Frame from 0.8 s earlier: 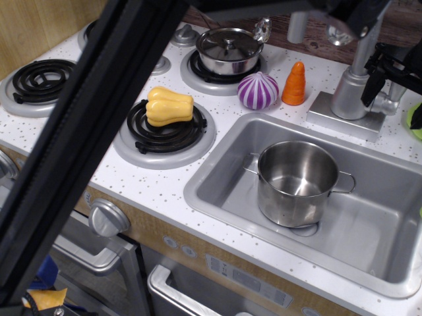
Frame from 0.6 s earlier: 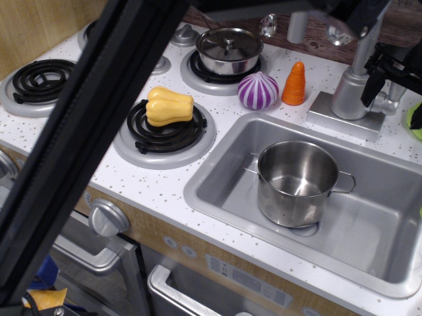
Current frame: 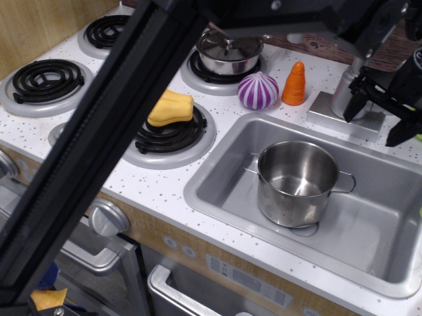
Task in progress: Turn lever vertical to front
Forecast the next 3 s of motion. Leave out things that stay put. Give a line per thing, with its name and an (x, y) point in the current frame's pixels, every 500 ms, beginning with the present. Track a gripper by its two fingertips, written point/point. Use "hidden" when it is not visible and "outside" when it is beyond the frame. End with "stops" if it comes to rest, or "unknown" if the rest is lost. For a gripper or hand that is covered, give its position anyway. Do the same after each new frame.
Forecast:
black robot gripper: (347, 120)/(388, 145) (352, 108)/(391, 135) (362, 90)/(400, 117) (371, 72)/(408, 99) (379, 77)/(410, 98) (386, 88)/(410, 100) (390, 95)/(409, 102)

